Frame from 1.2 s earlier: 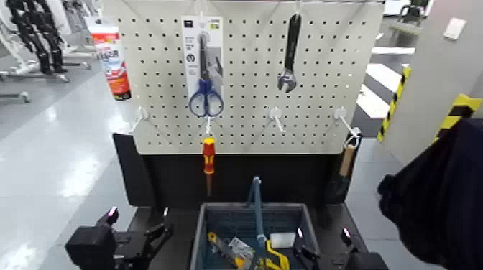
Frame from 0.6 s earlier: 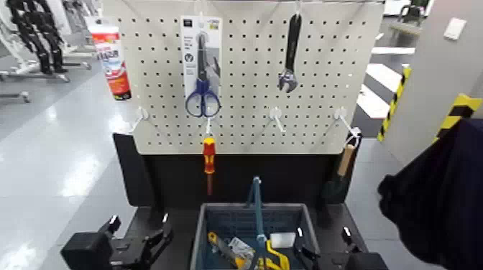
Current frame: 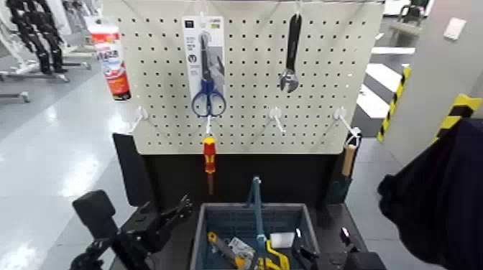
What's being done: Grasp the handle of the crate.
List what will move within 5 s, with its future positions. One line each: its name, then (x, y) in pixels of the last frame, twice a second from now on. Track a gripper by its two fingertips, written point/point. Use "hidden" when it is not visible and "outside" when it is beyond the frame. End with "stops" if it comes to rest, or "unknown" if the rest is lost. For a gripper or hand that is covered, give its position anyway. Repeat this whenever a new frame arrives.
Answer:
grey crate with blue handle: (256, 239) (256, 239) (256, 239) (256, 239) (256, 239) (256, 239) (256, 239) (254, 239) (248, 241) (237, 244) (234, 244)
robot's left gripper: (153, 203)/(189, 196) (190, 203)/(213, 188) (221, 209)/(230, 187) (236, 207)/(241, 183) (253, 209)/(257, 185) (266, 206)/(268, 195) (269, 203)/(269, 202) (270, 205)/(270, 203) (265, 214)/(265, 212) (255, 212)/(255, 210) (255, 213)/(254, 211)

